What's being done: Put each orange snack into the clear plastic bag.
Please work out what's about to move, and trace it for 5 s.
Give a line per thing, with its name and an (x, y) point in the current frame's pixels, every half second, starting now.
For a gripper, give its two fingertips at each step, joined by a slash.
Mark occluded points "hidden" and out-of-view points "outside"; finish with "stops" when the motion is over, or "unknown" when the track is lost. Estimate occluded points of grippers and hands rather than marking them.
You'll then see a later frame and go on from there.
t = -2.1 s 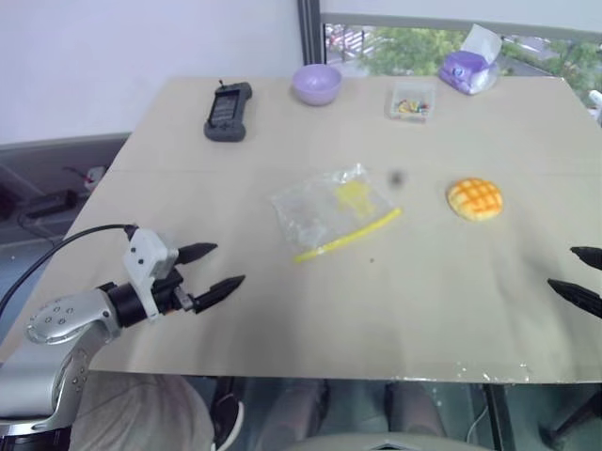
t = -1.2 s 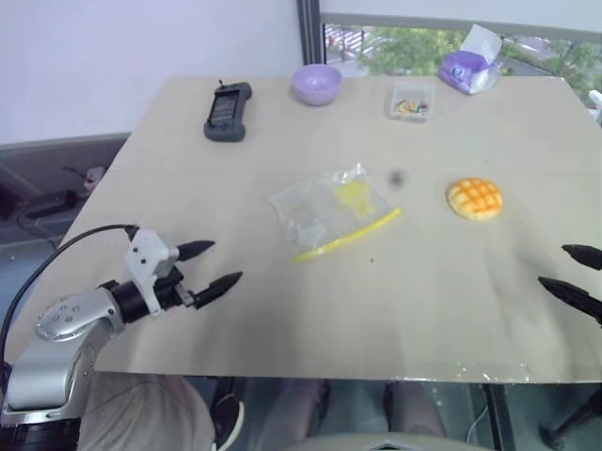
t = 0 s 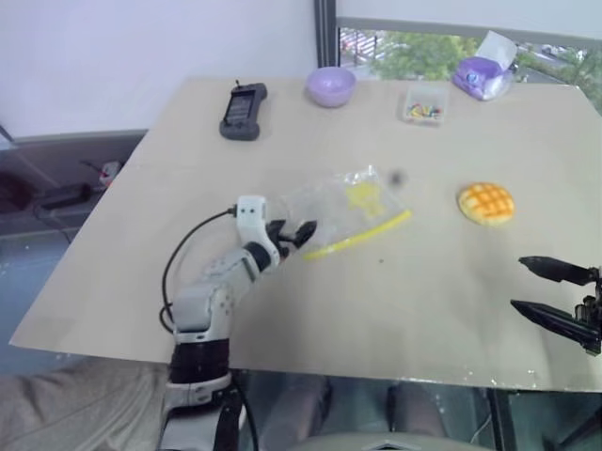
clear plastic bag with yellow zipper: (343, 211) (358, 211) (374, 212) (398, 212) (404, 211) (406, 207) (401, 215) (377, 196) (358, 184) stops
round orange bun: (486, 203) (494, 207) (495, 207) (483, 202) (479, 201) (477, 201) (476, 200) (471, 196) (469, 193) (464, 191) (463, 190)
left gripper: (286, 221)/(316, 222) (323, 221)/(332, 214) (338, 230)/(337, 217) (363, 204)/(365, 200) (375, 201)/(377, 198) (383, 202)/(384, 199) (367, 205)/(369, 202) (345, 203)/(350, 213) (346, 192)/(355, 220) (344, 203)/(349, 225) (347, 204)/(350, 215)
right gripper: (518, 259)/(510, 302) (520, 255)/(512, 297) (517, 254)/(505, 294) (491, 240)/(471, 276) (457, 215)/(436, 249) (444, 215)/(437, 237) (449, 222)/(451, 228) (420, 207)/(421, 212) (390, 197)/(391, 201) stops

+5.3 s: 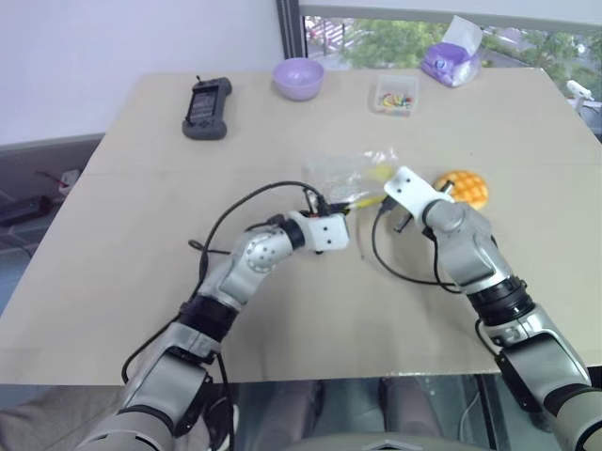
clear plastic bag with yellow zipper: (354, 180) (359, 176) (364, 171) (368, 170) (368, 173) (369, 175) (374, 179) (377, 185) (374, 177) (370, 166) (370, 166)
left gripper: (349, 204)/(350, 210) (349, 199)/(350, 203) (350, 195)/(350, 198) (352, 192)/(353, 196) (353, 195)/(354, 199) (354, 195)/(355, 199) (364, 204)/(365, 207) (367, 203)/(368, 206) (358, 194)/(359, 197) (350, 185)/(351, 189) (349, 185)/(350, 189)
right gripper: (386, 194)/(387, 198) (400, 188)/(398, 197) (415, 182)/(403, 199) (410, 181)/(395, 196) (407, 184)/(396, 192) (397, 183)/(393, 188) (388, 179)/(385, 184) (391, 172)/(383, 199) (404, 170)/(389, 210) (452, 145)/(421, 181) (452, 172)/(433, 186)

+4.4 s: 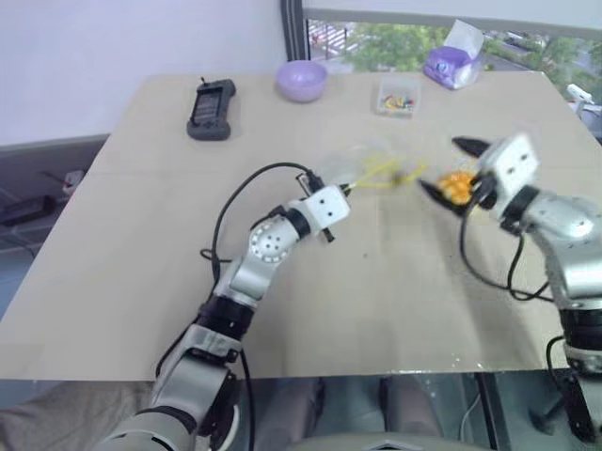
clear plastic bag with yellow zipper: (371, 166) (370, 166) (369, 166) (369, 165) (368, 162) (375, 164) (380, 177) (390, 188) (392, 192) (398, 195) (400, 198)
round orange bun: (462, 190) (460, 191) (458, 192) (455, 192) (430, 189) (410, 195) (407, 197) (401, 194) (394, 194) (395, 196) (394, 199)
left gripper: (350, 185)/(351, 189) (350, 185)/(350, 189) (349, 185)/(350, 189) (349, 185)/(350, 189) (350, 186)/(351, 190) (355, 186)/(356, 190) (369, 199)/(370, 203) (385, 216)/(385, 219) (392, 220)/(393, 223) (389, 206)/(390, 210) (385, 201)/(385, 204)
right gripper: (451, 140)/(419, 180) (452, 166)/(431, 185) (452, 193)/(443, 189) (456, 196)/(451, 189) (432, 192)/(428, 184) (414, 198)/(409, 191) (413, 199)/(407, 193) (404, 193)/(399, 187) (390, 195)/(384, 188) (417, 198)/(398, 203) (458, 205)/(436, 229)

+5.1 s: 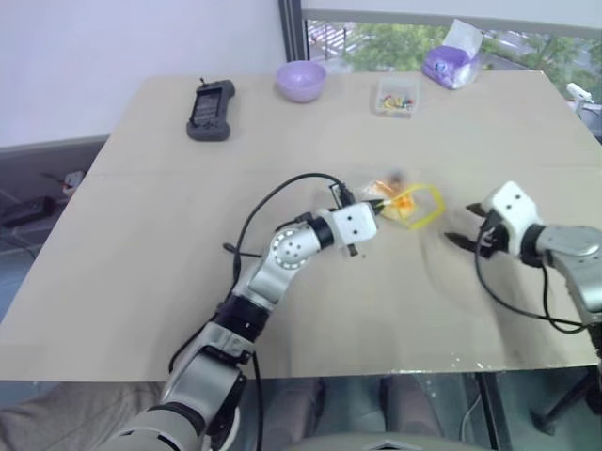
clear plastic bag with yellow zipper: (400, 199) (400, 199) (404, 184) (408, 170) (406, 173) (402, 189) (400, 203) stops
round orange bun: (394, 200) (395, 200) (402, 187) (408, 175) (411, 173) (413, 193) (415, 208) (416, 205) stops
left gripper: (384, 200)/(385, 204) (384, 200)/(385, 204) (375, 177)/(376, 181) (366, 154)/(368, 158) (361, 165)/(363, 169) (372, 191)/(374, 195) (382, 214)/(383, 218) (382, 218)/(382, 222) stops
right gripper: (466, 207)/(444, 234) (448, 189)/(430, 218) (454, 169)/(442, 189) (461, 148)/(454, 159) (451, 161)/(448, 169) (418, 179)/(411, 202) (388, 197)/(380, 231) (389, 205)/(386, 228) (383, 214)/(382, 225) stops

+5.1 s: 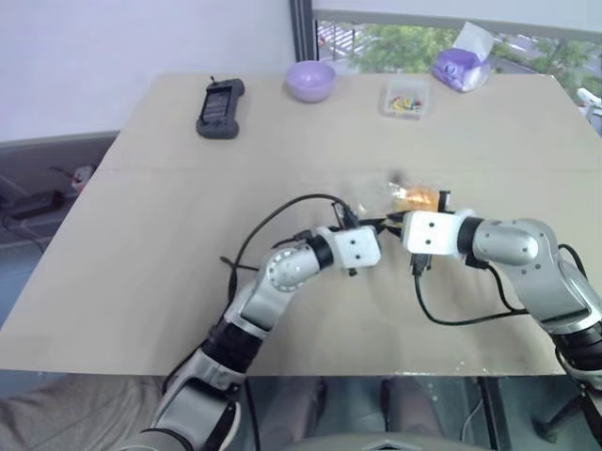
clear plastic bag with yellow zipper: (403, 205) (403, 205) (403, 205) (403, 205) (403, 206) (403, 207) (398, 204) (390, 200) (398, 163) (410, 133) (400, 183)
round orange bun: (420, 207) (420, 207) (420, 207) (420, 207) (420, 207) (420, 207) (417, 207) (411, 207) (409, 175) (410, 144) (410, 180)
left gripper: (386, 220)/(387, 224) (385, 220)/(386, 224) (384, 221)/(385, 224) (384, 221)/(385, 225) (385, 222)/(386, 225) (385, 222)/(386, 225) (370, 214)/(371, 218) (344, 201)/(346, 205) (353, 146)/(355, 151) (362, 97)/(366, 108) (342, 178)/(348, 201)
right gripper: (386, 215)/(384, 225) (386, 216)/(385, 226) (387, 216)/(385, 226) (385, 217)/(384, 227) (385, 219)/(385, 227) (386, 222)/(386, 226) (397, 222)/(397, 226) (423, 221)/(423, 226) (451, 165)/(449, 171) (473, 115)/(469, 125) (477, 191)/(472, 207)

